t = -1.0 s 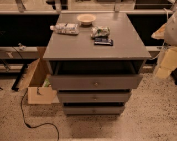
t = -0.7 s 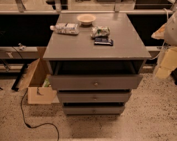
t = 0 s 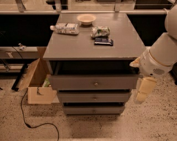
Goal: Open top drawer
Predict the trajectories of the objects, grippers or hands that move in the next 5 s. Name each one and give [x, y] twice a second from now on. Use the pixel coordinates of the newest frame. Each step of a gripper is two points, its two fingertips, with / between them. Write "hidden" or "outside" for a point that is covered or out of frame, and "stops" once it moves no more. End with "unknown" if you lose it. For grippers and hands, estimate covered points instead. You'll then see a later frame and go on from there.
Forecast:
white robot gripper with tan fingers: [130, 65]/[138, 102] [129, 65]/[136, 102] [127, 66]/[131, 100] [121, 67]/[125, 99] [116, 68]/[119, 97] [113, 68]/[115, 96] [111, 69]/[113, 95] [111, 71]/[113, 95] [113, 72]/[115, 95] [119, 76]/[119, 92] [118, 79]/[119, 86]

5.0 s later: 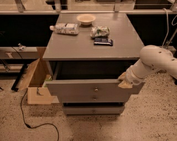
grey top drawer: [95, 78] [95, 79] [96, 79] [96, 79] [96, 79] [96, 79] [96, 79] [96, 81] [96, 85] stops
white robot gripper with tan fingers: [118, 79]/[119, 86] [118, 80]/[119, 85] [118, 81]/[119, 86] [118, 79]/[120, 94] [119, 74]/[122, 101] [117, 76]/[121, 102] [117, 79]/[121, 103] [118, 84]/[121, 101] [119, 91]/[122, 101] [120, 91]/[122, 102] [120, 92]/[122, 103]

